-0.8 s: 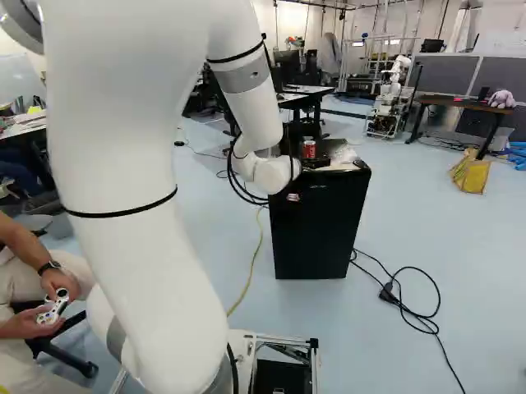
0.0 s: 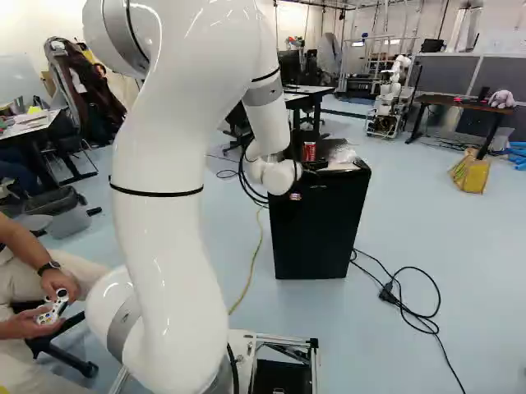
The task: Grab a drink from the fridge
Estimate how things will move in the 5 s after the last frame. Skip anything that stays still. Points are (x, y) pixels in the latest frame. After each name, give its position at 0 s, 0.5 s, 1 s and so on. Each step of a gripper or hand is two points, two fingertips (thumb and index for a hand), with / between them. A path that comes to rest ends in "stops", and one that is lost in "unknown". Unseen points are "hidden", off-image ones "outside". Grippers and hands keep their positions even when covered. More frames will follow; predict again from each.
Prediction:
red soda can: (309, 150) (309, 150) (309, 150) (309, 150) (310, 149) (310, 145) (309, 141) (306, 141) (295, 142) (278, 149) (262, 160)
white game controller: (53, 308) (53, 308) (53, 306) (53, 306) (53, 307) (52, 309) (46, 316) (35, 331) hidden hidden hidden
hand on the left: (51, 307)/(63, 320) (51, 307)/(63, 320) (48, 308)/(64, 318) (43, 315)/(64, 319) (46, 313)/(63, 319) (46, 315)/(61, 322) (41, 325)/(55, 329) (27, 331)/(42, 338) outside outside outside
hand on the right: (54, 299)/(70, 300) (53, 299)/(70, 300) (60, 294)/(71, 300) (58, 295)/(71, 300) (57, 295)/(71, 300) (56, 297)/(69, 301) (55, 304)/(67, 310) (16, 327)/(32, 328) (3, 323)/(15, 327) outside outside
robot's right gripper: (293, 158)/(324, 160) (294, 153)/(324, 155) (295, 152)/(325, 154) (296, 150)/(324, 155) (305, 151)/(316, 153) (306, 146)/(316, 148) (306, 141)/(316, 143) (301, 142)/(312, 143) (291, 144)/(302, 145) (275, 151)/(286, 152) (257, 163)/(269, 164)

